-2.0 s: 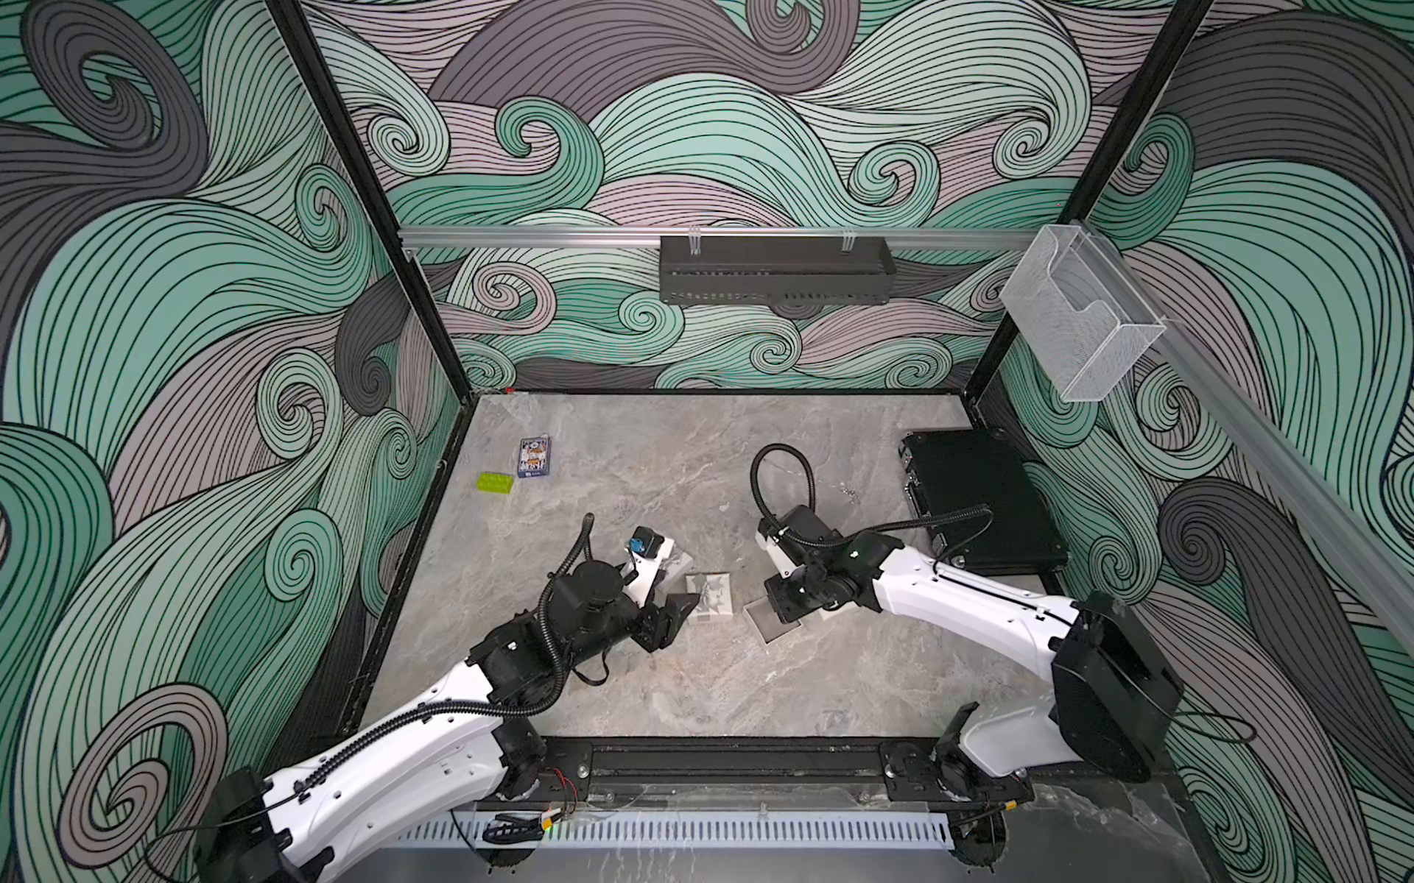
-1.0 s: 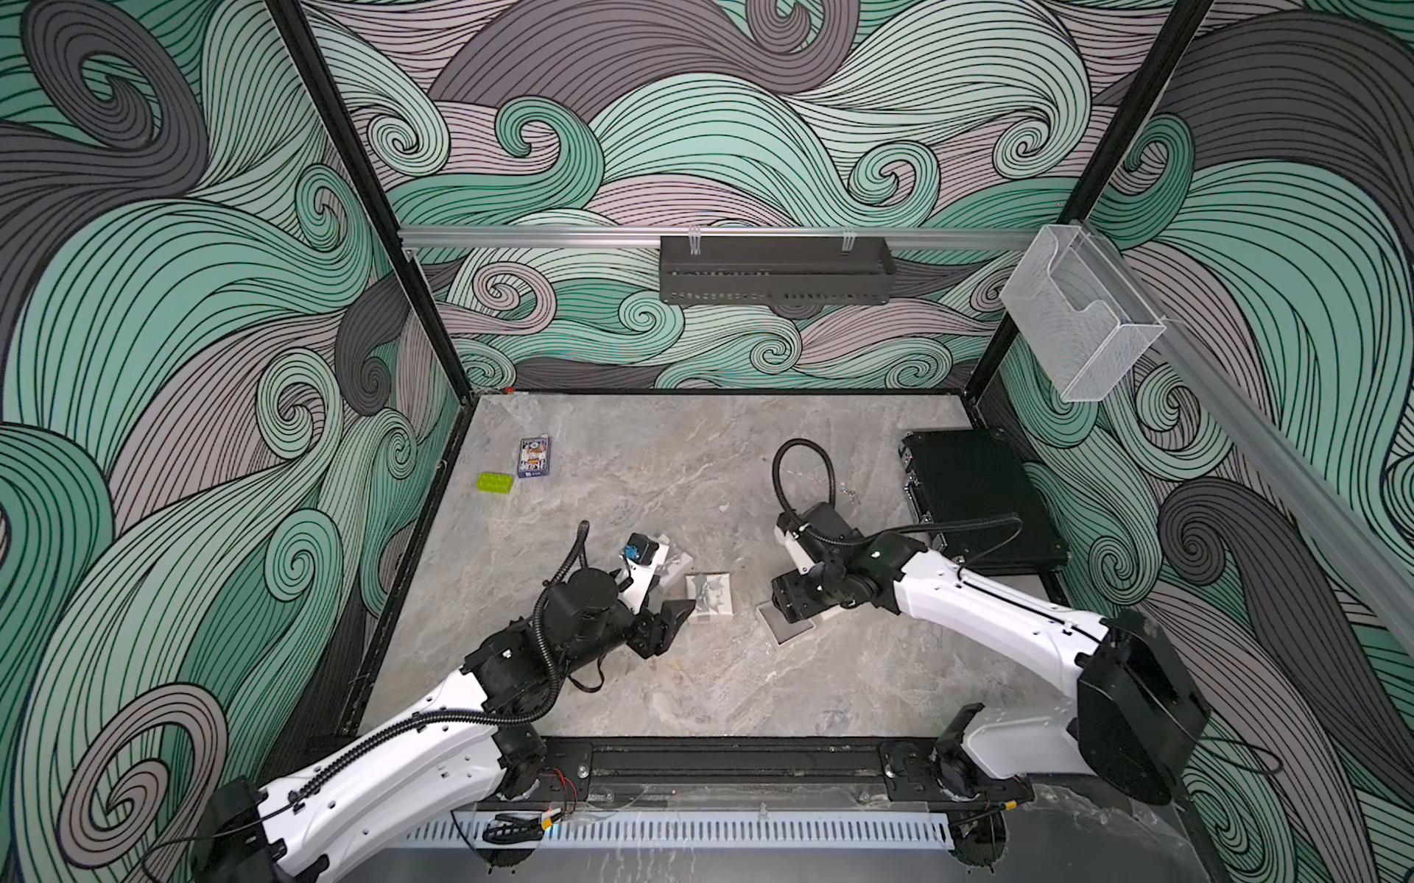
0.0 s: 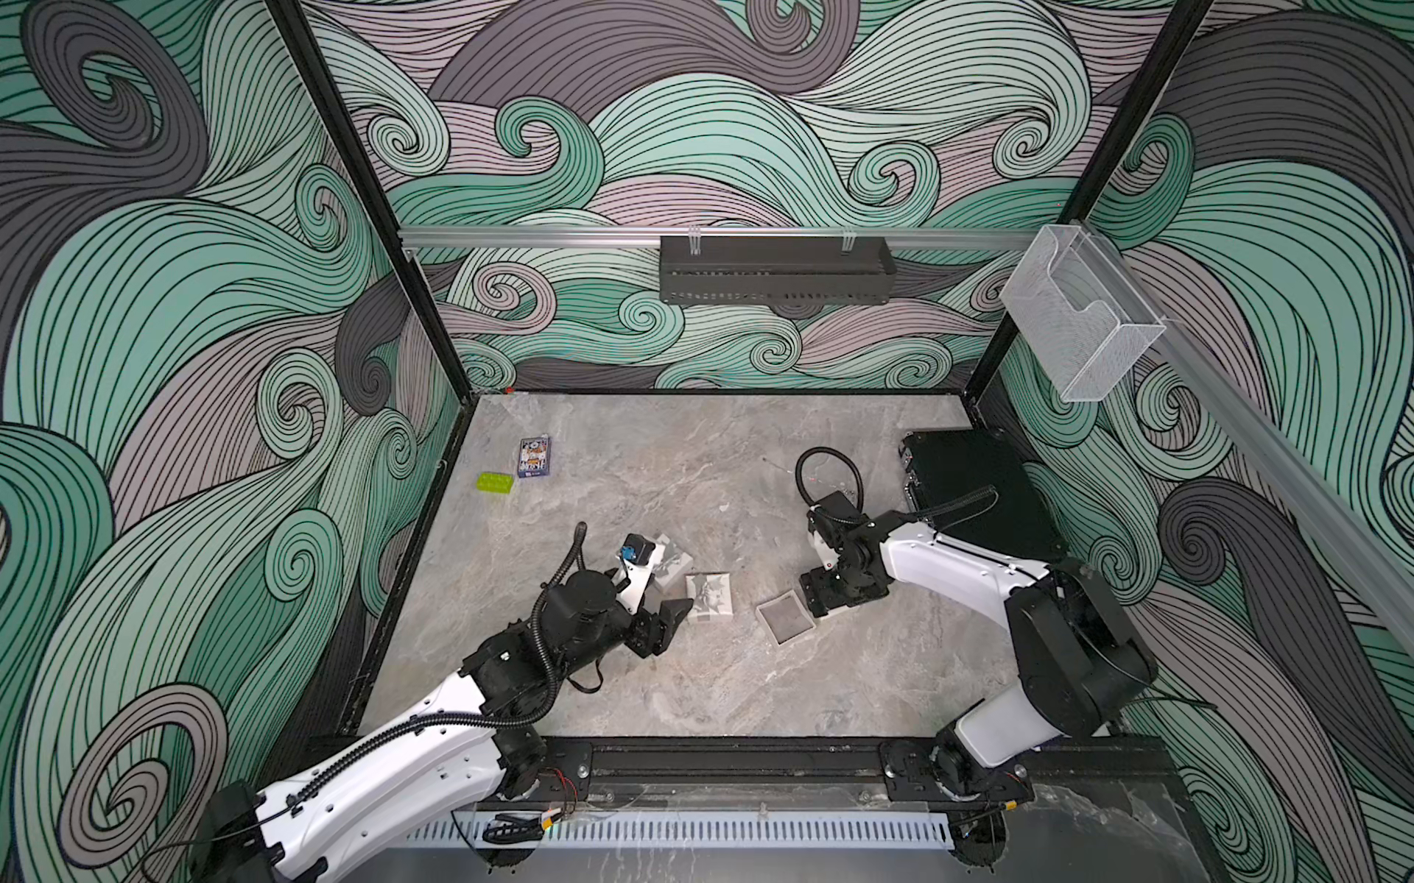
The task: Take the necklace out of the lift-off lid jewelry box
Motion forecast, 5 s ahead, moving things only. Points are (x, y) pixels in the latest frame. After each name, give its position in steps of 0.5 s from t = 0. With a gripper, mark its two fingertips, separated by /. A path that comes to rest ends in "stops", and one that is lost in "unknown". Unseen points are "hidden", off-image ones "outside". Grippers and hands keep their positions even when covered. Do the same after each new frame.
white lid with bow (first box): hidden (820, 583) (806, 593) (792, 606) (782, 614) stops
robot's left gripper: (655, 578)/(690, 602) (653, 581)/(689, 605) (656, 586)/(691, 609) (663, 595)/(697, 618) (674, 601)/(704, 623) (678, 613)/(705, 633) (679, 615)/(706, 633) (694, 627)/(716, 646) (734, 641)/(737, 643) (743, 637)/(745, 639) (748, 629)/(750, 631)
robot's right gripper: (811, 607)/(853, 595) (812, 604)/(848, 594) (799, 601)/(834, 591) (785, 622)/(820, 611) (776, 630)/(812, 617) (767, 628)/(803, 613) (762, 630)/(801, 612) (766, 623)/(802, 608) (775, 614)/(809, 605) (769, 616)/(801, 608) (770, 623)/(800, 616)

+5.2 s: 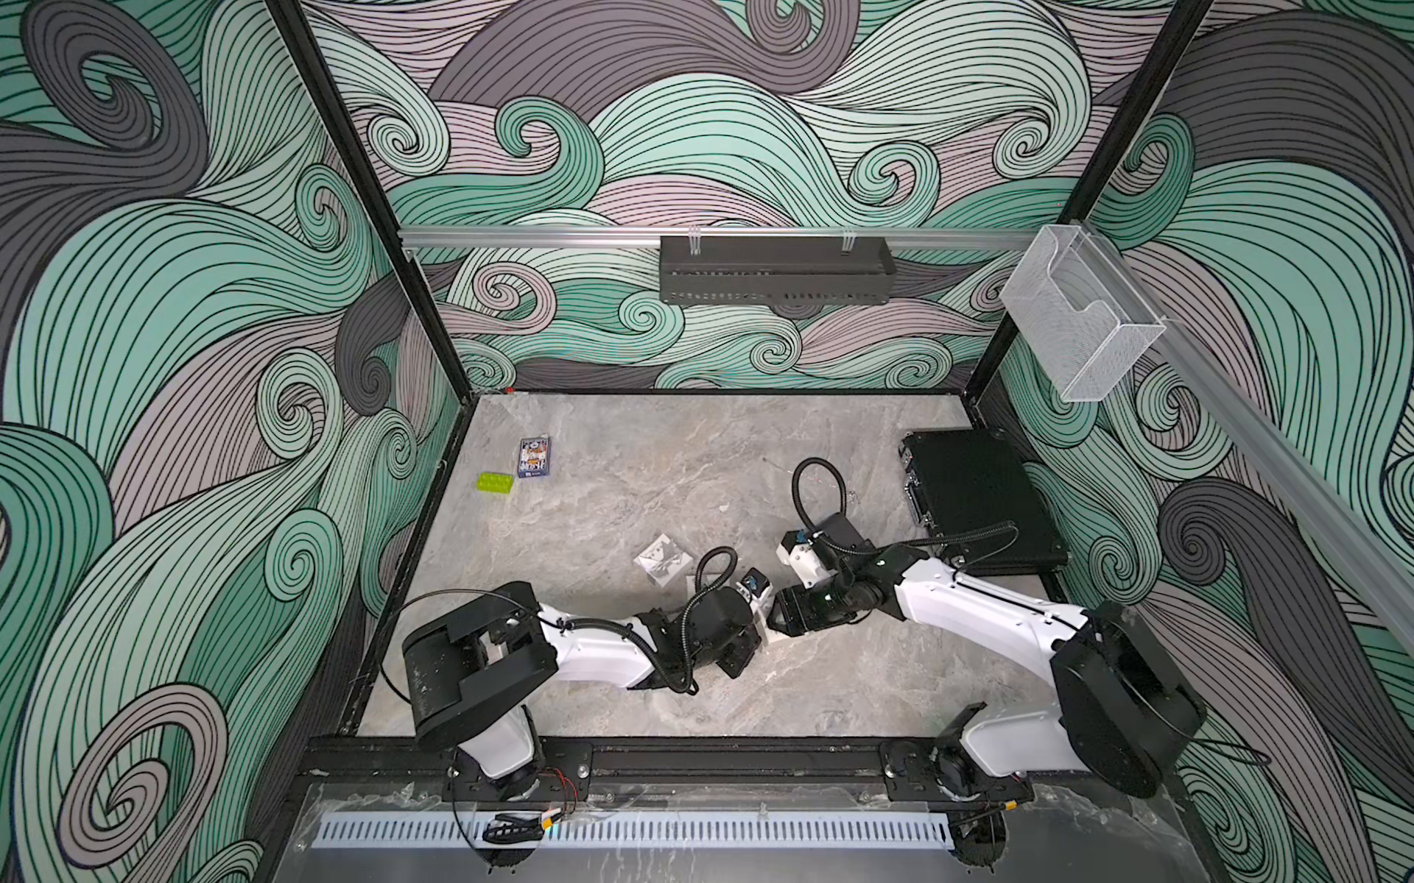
white lid with bow (first box): (775, 614) (775, 614) (774, 614) (773, 614) (773, 614) (773, 614) (773, 614) (807, 593) (857, 563) (857, 563) hidden
white jewelry box base (first box): (778, 618) (778, 618) (775, 618) (773, 618) (773, 618) (773, 618) (773, 618) (773, 618) hidden (857, 567) hidden
robot's left gripper: (749, 627)/(751, 629) (747, 626)/(749, 628) (747, 622)/(749, 624) (728, 588)/(731, 590) (695, 586)/(697, 588) (671, 584)/(674, 586) (664, 585)/(667, 586) (657, 587)/(660, 589) (653, 587)/(656, 589) (627, 574)/(654, 588) (579, 566)/(635, 577)
robot's right gripper: (769, 624)/(799, 618) (767, 622)/(795, 616) (765, 630)/(796, 623) (773, 623)/(807, 614) (775, 615)/(801, 607) (769, 618)/(811, 600) (762, 634)/(799, 611) (787, 602)/(818, 590) (836, 572)/(882, 568) (766, 593)/(812, 573) (709, 612)/(757, 586)

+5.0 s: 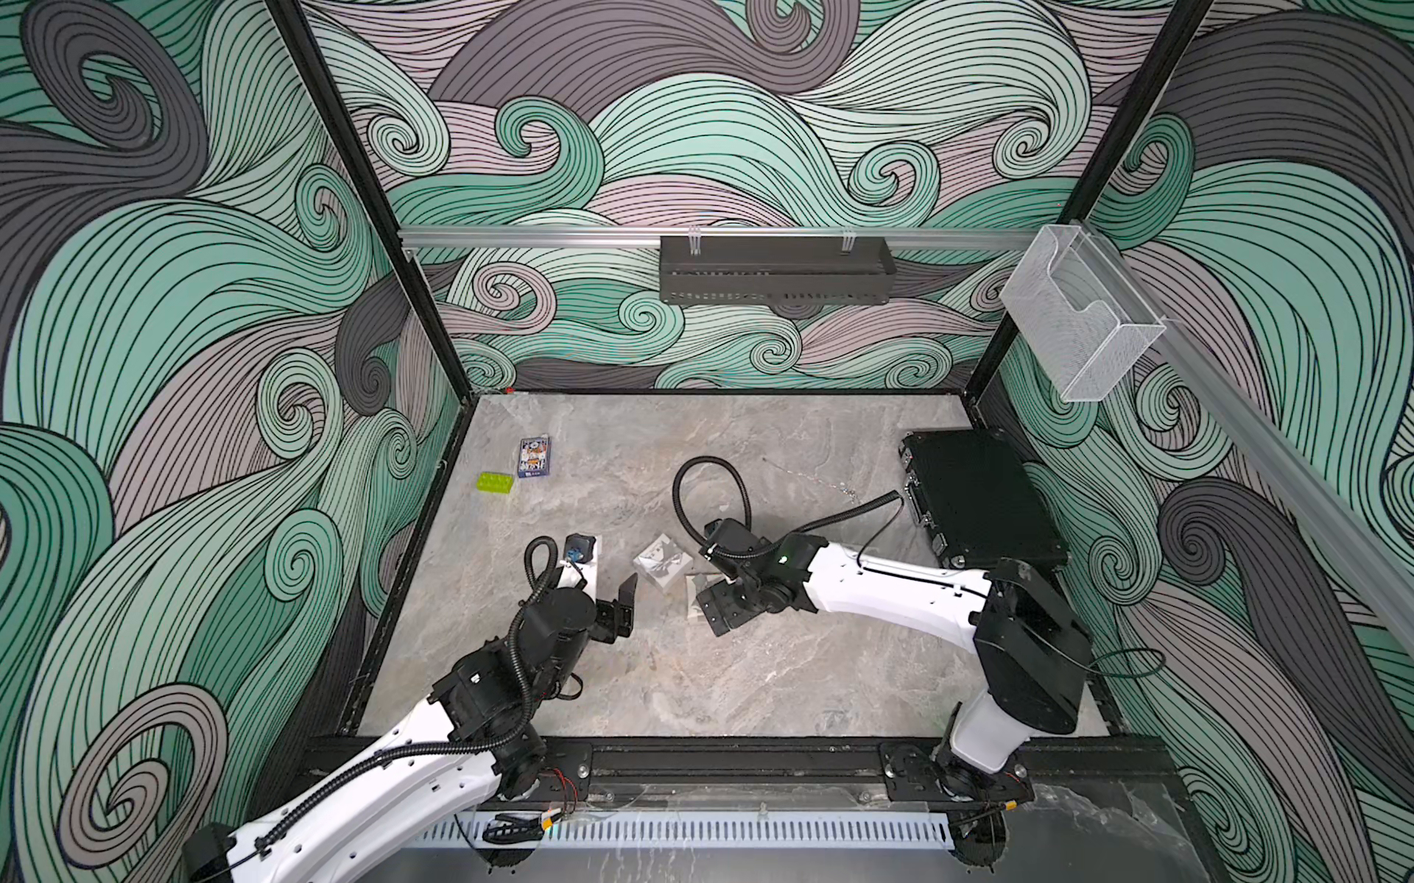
white lid with bow (second box): (709, 594) hidden hidden (698, 594) (698, 594) hidden hidden hidden (753, 554) stops
white jewelry box base (second box): (709, 598) hidden hidden (698, 598) (698, 598) hidden hidden hidden (747, 559) stops
robot's left gripper: (579, 566)/(635, 577) (570, 571)/(626, 579) (570, 574)/(625, 582) (570, 575)/(625, 582) (571, 575)/(625, 582) (572, 575)/(626, 583) (573, 575)/(627, 583) (592, 578)/(644, 590) (655, 568)/(696, 596) (699, 558)/(723, 602) (713, 551)/(734, 589)
robot's right gripper: (709, 612)/(757, 586) (690, 609)/(735, 588) (679, 605)/(725, 584) (666, 599)/(713, 577) (674, 602)/(717, 580) (678, 605)/(717, 583) (679, 604)/(712, 584) (689, 609)/(720, 590) (754, 559)/(779, 549) (756, 561)/(763, 549) (757, 568)/(754, 551)

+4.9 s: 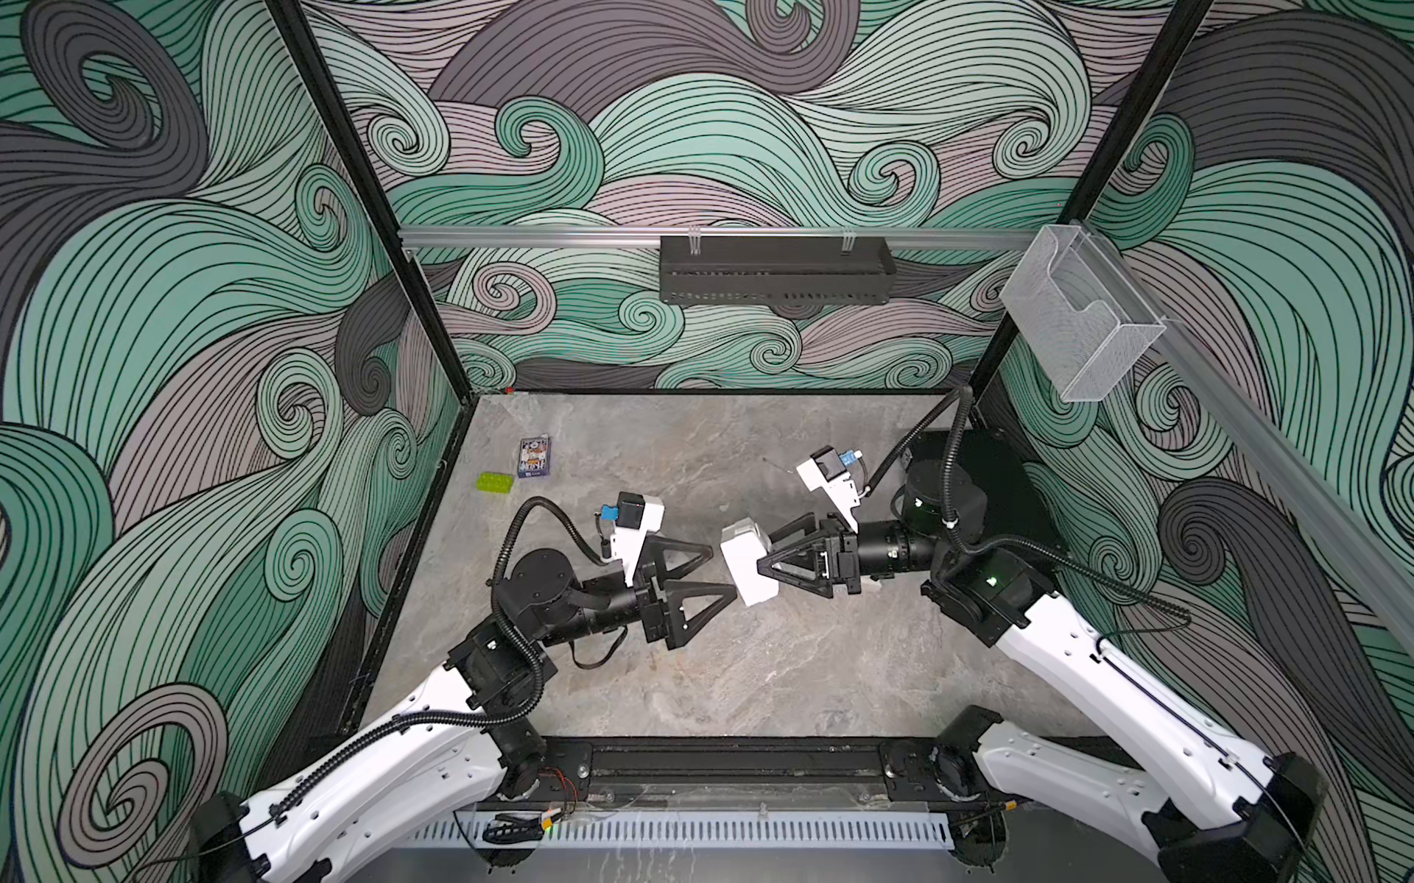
white lid with bow (second box): (751, 561) (744, 565) (740, 563) (747, 565) (782, 564) (802, 594) (811, 609) stops
white jewelry box base (second box): (745, 563) (737, 567) (734, 567) (731, 570) (726, 572) (725, 572) (736, 582) (745, 601) (748, 609) stops
robot's left gripper: (712, 551)/(733, 590) (718, 556)/(732, 592) (724, 559)/(734, 585) (717, 563)/(729, 588) (710, 563)/(723, 588) (710, 562)/(723, 587) (720, 573)/(732, 598) (736, 587)/(739, 621) stops
robot's right gripper: (758, 566)/(756, 550) (750, 571)/(746, 554) (747, 572)/(743, 554) (757, 571)/(754, 552) (777, 558)/(793, 546) (793, 598)/(830, 596) (781, 584)/(813, 579) (785, 560)/(786, 554) (772, 582)/(771, 575) (757, 596)/(757, 591) (754, 591)/(754, 590)

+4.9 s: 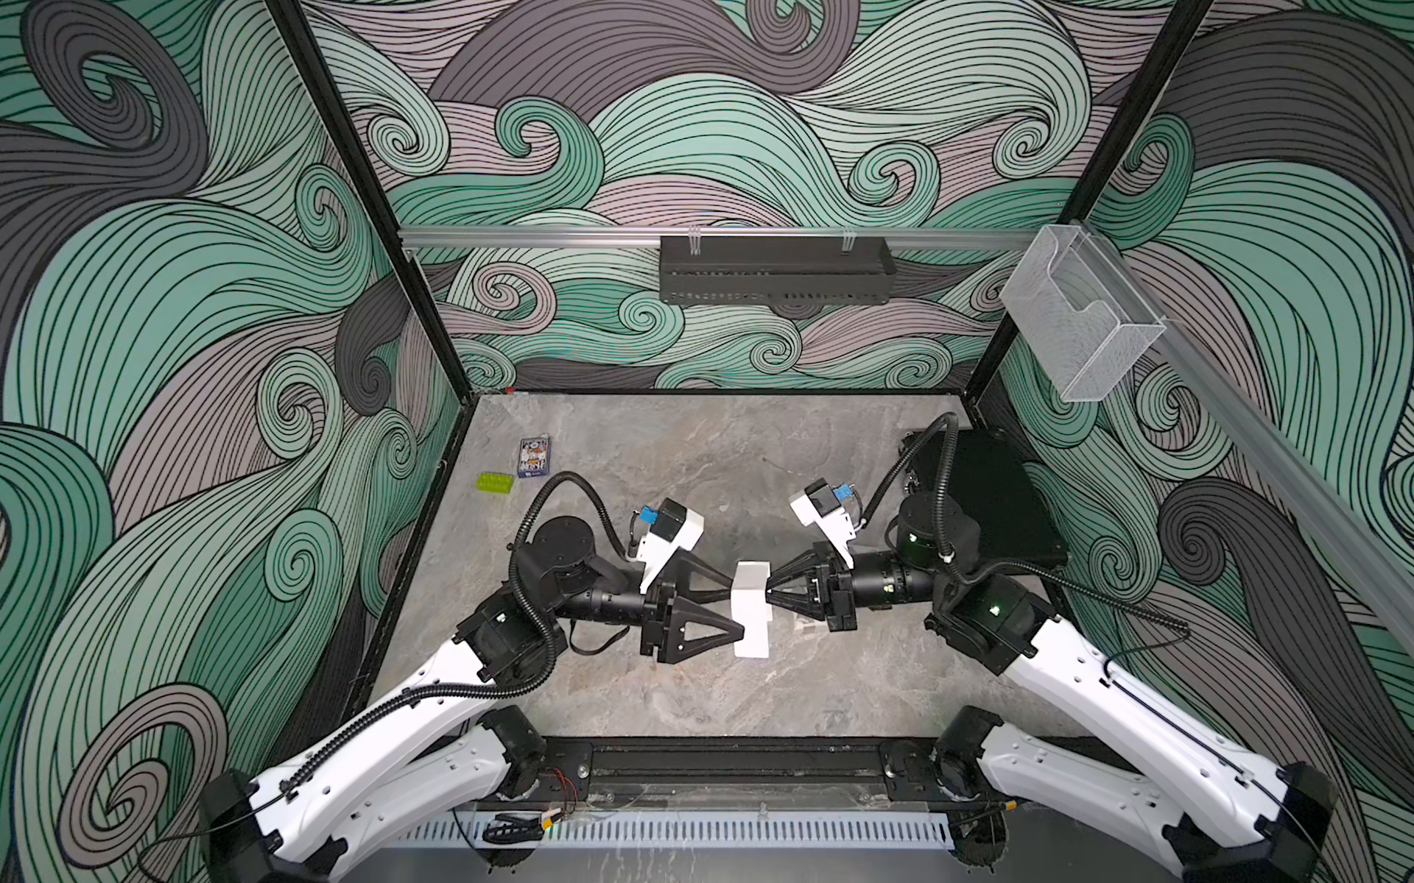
white jewelry box base (second box): (751, 609) (758, 631) (765, 653) (760, 658) (758, 658) (750, 655) stops
robot's left gripper: (740, 590)/(741, 630) (688, 561)/(717, 599) (650, 576)/(690, 597) (647, 586)/(686, 605) (647, 588)/(686, 606) (644, 585)/(683, 603) stops
robot's right gripper: (754, 592)/(754, 591) (771, 593)/(771, 592) (790, 649)/(791, 649) (766, 663)/(787, 657) (773, 678)/(794, 673) (737, 679)/(756, 673) (737, 668)/(753, 654) (732, 670)/(746, 654) (737, 662)/(753, 645) (739, 674)/(758, 653) (743, 663)/(748, 658)

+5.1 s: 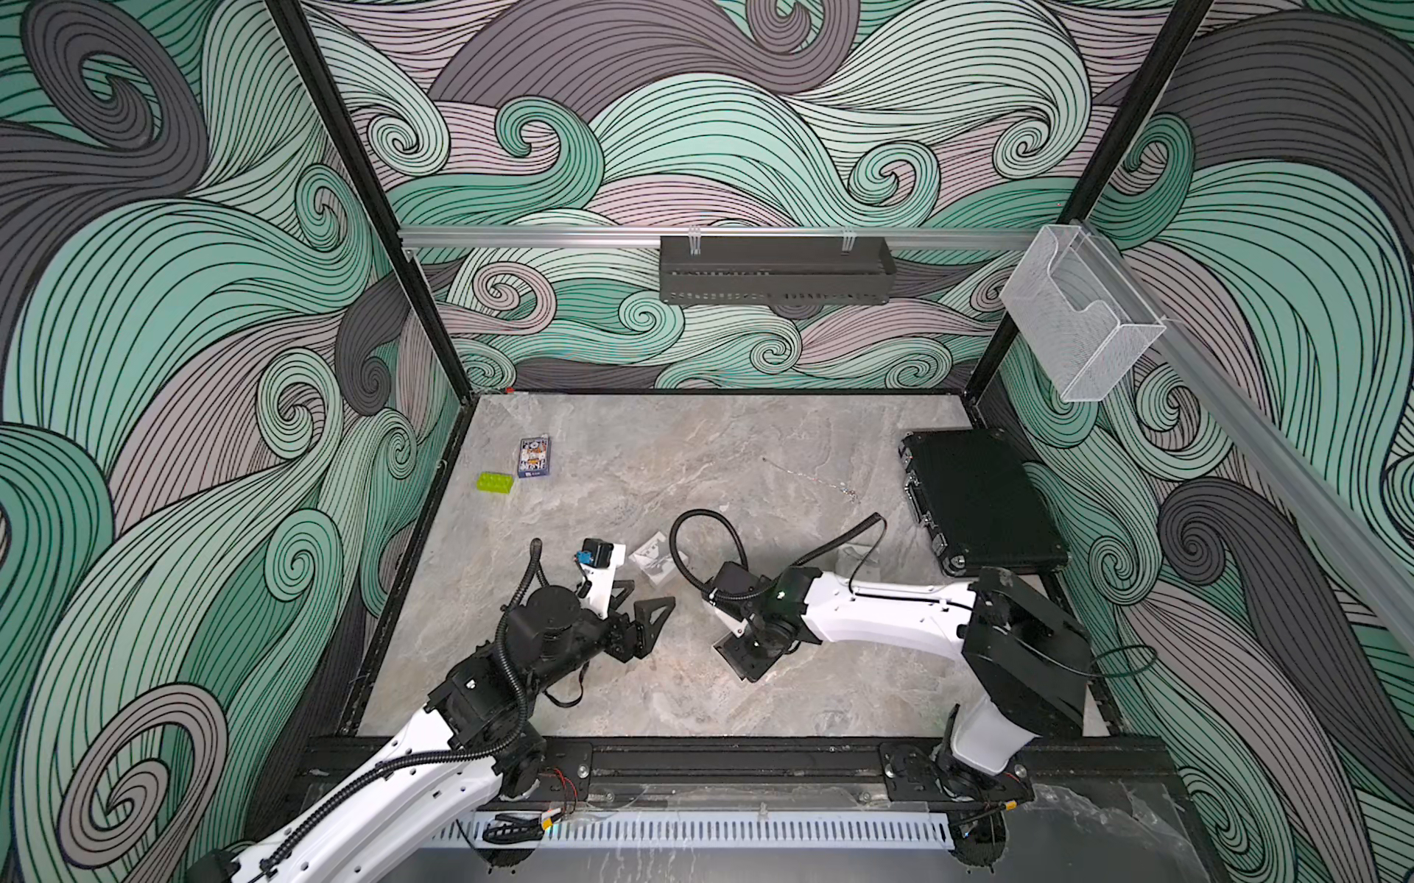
gray foam insert: (742, 649) (734, 627) (737, 603) (738, 598) (734, 600) (733, 600) (731, 600) (734, 603) (748, 616) (756, 625) (760, 627)
robot's left gripper: (635, 585)/(673, 601) (636, 586)/(673, 602) (667, 600)/(693, 619) (694, 606)/(712, 625) (703, 597)/(718, 616) (710, 594)/(722, 612) (720, 596)/(727, 606) (715, 588)/(717, 590) (700, 560)/(702, 562) (704, 544)/(706, 546) (707, 534)/(710, 536)
robot's right gripper: (744, 661)/(748, 657) (740, 633)/(743, 631) (743, 611)/(746, 607) (744, 610)/(747, 606) (740, 611)/(743, 606) (737, 611)/(739, 607) (735, 611)/(737, 607) (739, 609)/(742, 604) (757, 626)/(760, 622) (762, 636)/(766, 632) (768, 637)/(772, 633)

